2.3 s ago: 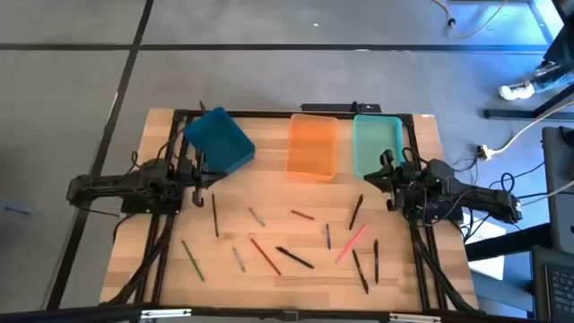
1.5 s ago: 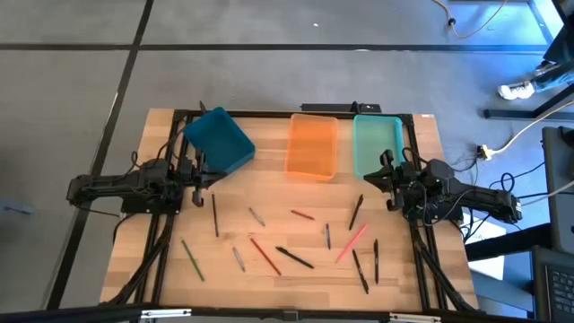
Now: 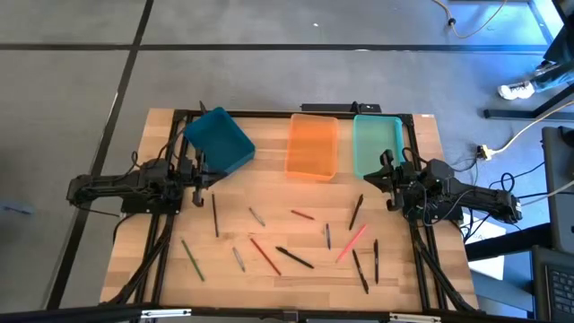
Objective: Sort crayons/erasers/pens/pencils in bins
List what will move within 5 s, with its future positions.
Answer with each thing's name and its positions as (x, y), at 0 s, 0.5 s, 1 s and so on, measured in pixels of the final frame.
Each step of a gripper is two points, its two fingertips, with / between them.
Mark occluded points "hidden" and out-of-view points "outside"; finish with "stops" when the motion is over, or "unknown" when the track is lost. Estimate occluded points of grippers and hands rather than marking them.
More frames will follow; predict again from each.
robot's left gripper: (227, 174)/(227, 174) (219, 165)/(219, 165) (207, 138)/(207, 138) (192, 125)/(192, 125) (187, 120)/(187, 120) (178, 118)/(178, 118) (198, 132)/(198, 132) (228, 166)/(229, 168) (238, 196)/(237, 201) (251, 204)/(249, 213) (260, 213)/(256, 220)
robot's right gripper: (364, 178)/(364, 176) (368, 164)/(368, 163) (356, 161)/(357, 160) (356, 149)/(357, 148) (354, 137)/(355, 136) (337, 145)/(338, 143) (332, 152)/(333, 150) (325, 158)/(329, 152) (315, 161)/(319, 155) (307, 164)/(311, 158) (308, 174)/(312, 168)

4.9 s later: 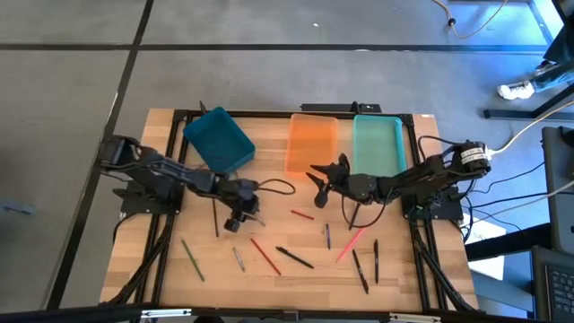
gray-green crayon: (257, 217) (257, 217) (257, 216) (256, 205) (255, 185) hidden hidden hidden hidden (204, 129) (204, 129)
robot's left gripper: (259, 212)/(256, 220) (258, 215)/(254, 220) (256, 216)/(255, 218) (257, 214)/(256, 215) (257, 178)/(257, 179) (240, 140)/(240, 142) (222, 135)/(223, 136) (217, 140)/(218, 141) (216, 142)/(220, 146) (224, 156)/(226, 161) (234, 228)/(231, 234)

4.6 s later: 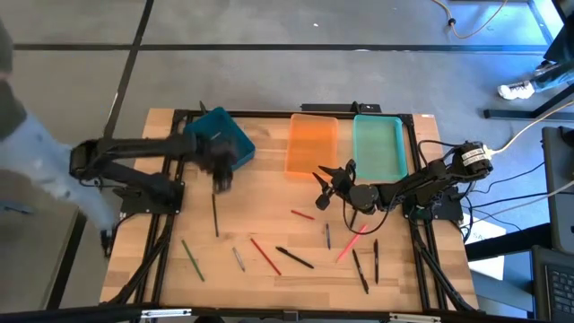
robot's left gripper: (227, 173)/(229, 179) (236, 239)/(233, 245) (236, 249)/(232, 254) (239, 249)/(236, 254) (238, 249)/(236, 253) (238, 250)/(238, 250) (246, 222)/(246, 222) (238, 167)/(238, 168) (223, 144)/(224, 144) (211, 135)/(212, 135) (206, 139)/(207, 139)

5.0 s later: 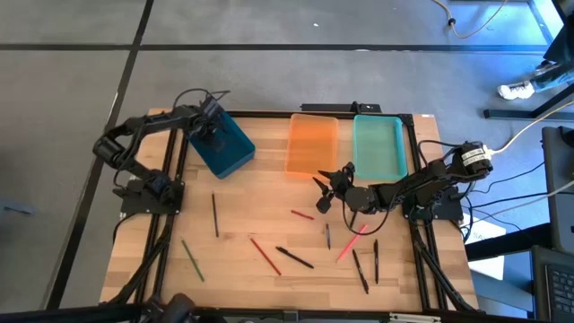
red crayon: (302, 214) (302, 214) (302, 214) (302, 214) (302, 214) (302, 214) (302, 214) (299, 211) (295, 206) (291, 203) hidden
robot's left gripper: (206, 139)/(207, 139) (208, 139)/(209, 140) (203, 132)/(206, 135) (211, 155)/(213, 160) (241, 180)/(242, 186) (292, 200)/(290, 208) (302, 210)/(300, 218) (298, 212)/(297, 217) (297, 213)/(297, 213) (282, 200)/(282, 200) (252, 159)/(252, 159)
robot's right gripper: (314, 178)/(318, 172) (314, 178)/(319, 172) (314, 178)/(319, 172) (314, 178)/(319, 171) (313, 178)/(318, 172) (333, 172)/(340, 167) stops

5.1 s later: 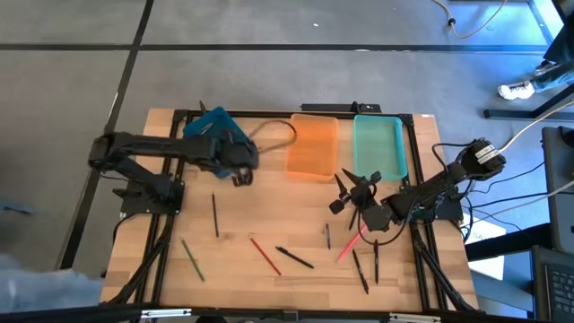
robot's left gripper: (244, 151)/(245, 152) (210, 134)/(210, 134) (206, 138)/(207, 139) (204, 136)/(208, 140) (237, 131)/(241, 135) (305, 194)/(305, 200) (329, 203)/(327, 209) (331, 225)/(326, 229) (336, 225)/(331, 229) (330, 230)/(325, 233) (324, 226)/(320, 230)
robot's right gripper: (335, 174)/(342, 169) (335, 175)/(342, 169) (334, 174)/(341, 169) (334, 175)/(341, 170) (335, 173)/(342, 168) (343, 172)/(351, 168) (347, 179)/(354, 174) (356, 171)/(364, 164) (356, 161)/(364, 154) stops

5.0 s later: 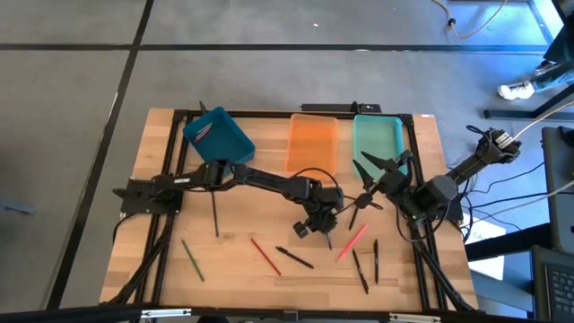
purple crayon: (326, 237) (326, 238) (329, 237) (323, 227) (315, 214) hidden hidden hidden hidden hidden hidden
robot's left gripper: (324, 226)/(320, 230) (321, 225)/(319, 227) (319, 229)/(319, 229) (320, 228)/(320, 228) (302, 211)/(302, 211) (295, 206)/(295, 206) (267, 184)/(267, 184) (223, 143)/(223, 143) (202, 136)/(202, 136) (203, 139)/(206, 141) (202, 132)/(206, 135)

